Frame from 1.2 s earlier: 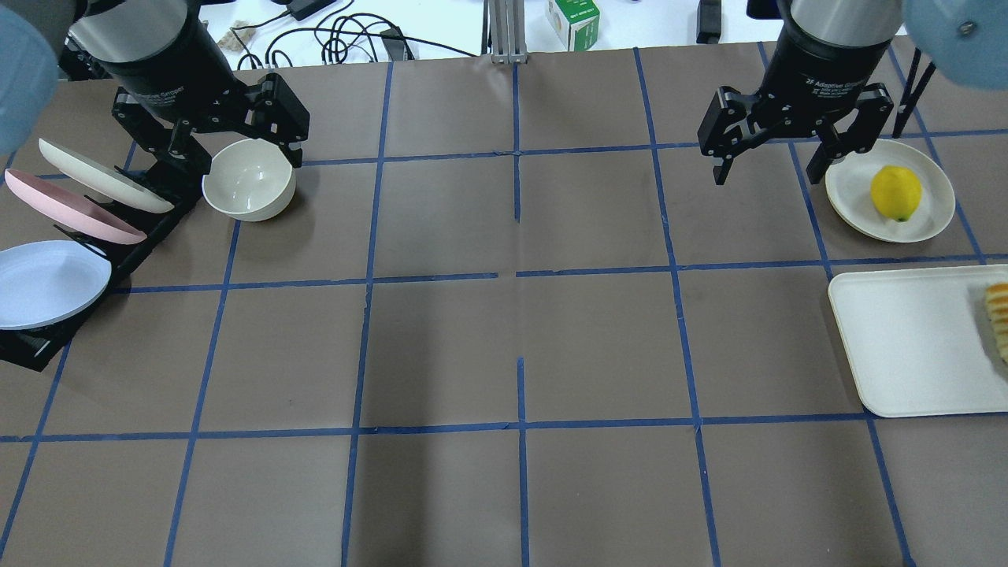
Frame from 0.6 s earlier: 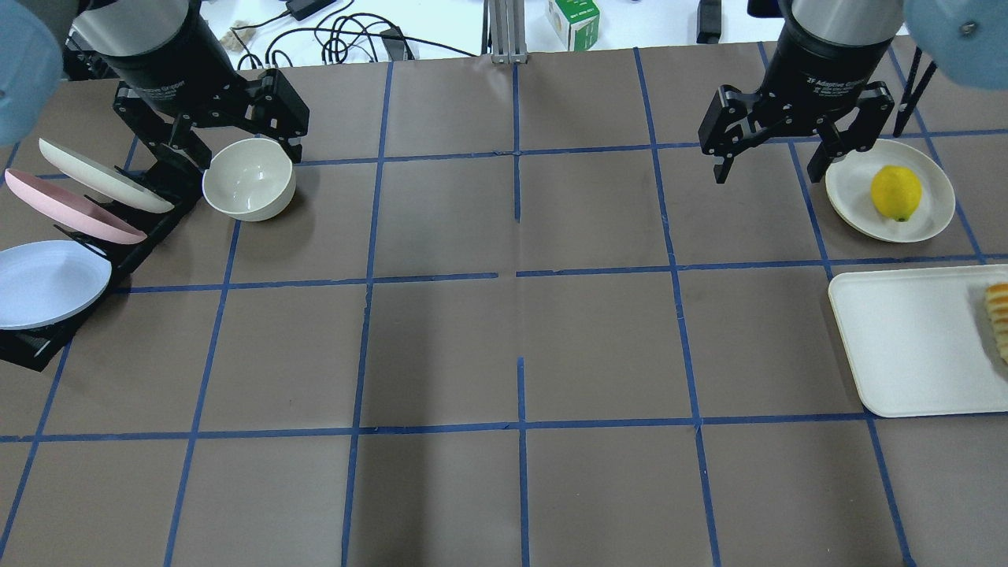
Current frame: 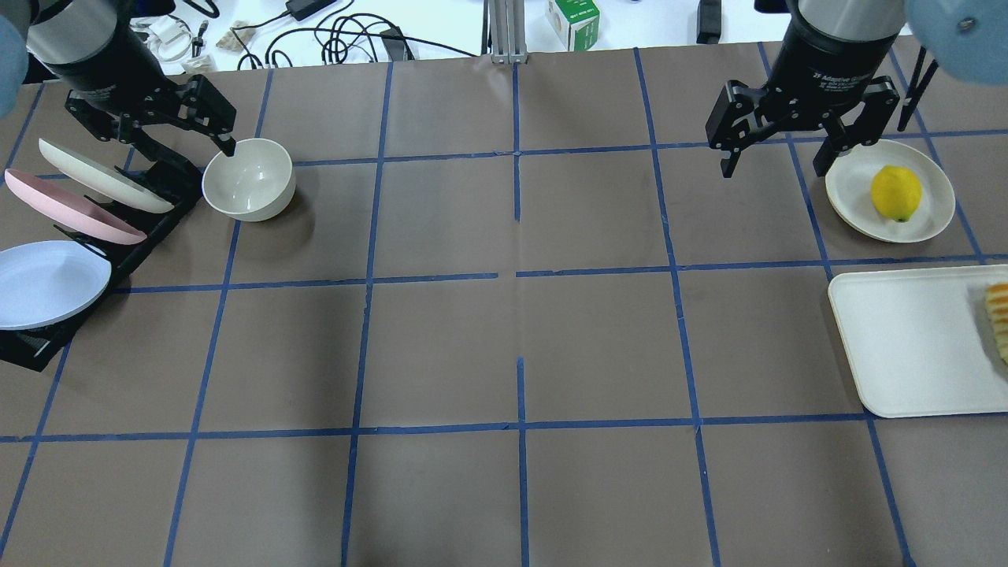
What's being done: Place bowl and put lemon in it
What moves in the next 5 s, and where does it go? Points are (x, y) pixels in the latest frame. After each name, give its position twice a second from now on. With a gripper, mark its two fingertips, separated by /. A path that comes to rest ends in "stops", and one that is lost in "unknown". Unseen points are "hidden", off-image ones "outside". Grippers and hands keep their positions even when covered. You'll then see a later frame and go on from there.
white bowl: (249, 180) (249, 180) (249, 180) (249, 180) (250, 181) (256, 178) (288, 164) (398, 178) (506, 193) (517, 230) (518, 232)
yellow lemon: (895, 192) (895, 192) (895, 192) (895, 192) (895, 192) (895, 192) (898, 188) (915, 170) (929, 152) (867, 140) (806, 140)
robot's left gripper: (154, 153)/(220, 150) (158, 163)/(212, 163) (181, 177)/(230, 180) (196, 191)/(238, 194) (213, 194)/(228, 194) (216, 183)/(216, 183) (244, 159)/(244, 159) (371, 165)/(371, 165) (461, 201)/(461, 201) (477, 246)/(477, 246) (464, 245)/(481, 241)
robot's right gripper: (729, 173)/(813, 172) (792, 141)/(867, 145) (853, 139)/(921, 142) (875, 155)/(937, 158) (875, 170)/(935, 170) (869, 182)/(927, 183) (867, 189)/(920, 191) (884, 182)/(925, 183) (902, 147)/(946, 150) (835, 137)/(881, 140) (742, 140)/(789, 144)

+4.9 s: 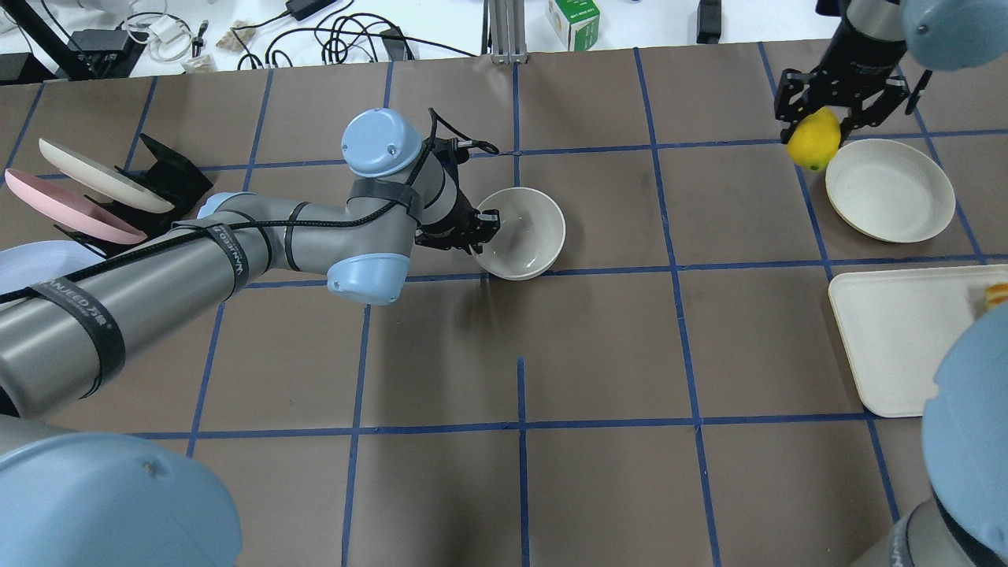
yellow lemon: (814, 139) (728, 151) (641, 164) (591, 183) (550, 202) (521, 220) (517, 230) stops
robot's left gripper: (469, 245)/(479, 243) (411, 212)/(466, 200) (280, 168)/(348, 159) (239, 167)/(315, 160) (234, 167)/(312, 160) (227, 171)/(306, 166) (222, 172)/(302, 168) stops
robot's right gripper: (752, 139)/(798, 143) (662, 150)/(707, 156) (593, 168)/(638, 175) (531, 188)/(572, 193) (507, 210)/(546, 214) (500, 225)/(538, 228) (497, 232)/(535, 235) (500, 236)/(537, 239) (495, 230)/(545, 235) (510, 190)/(569, 197) (614, 129)/(684, 143)

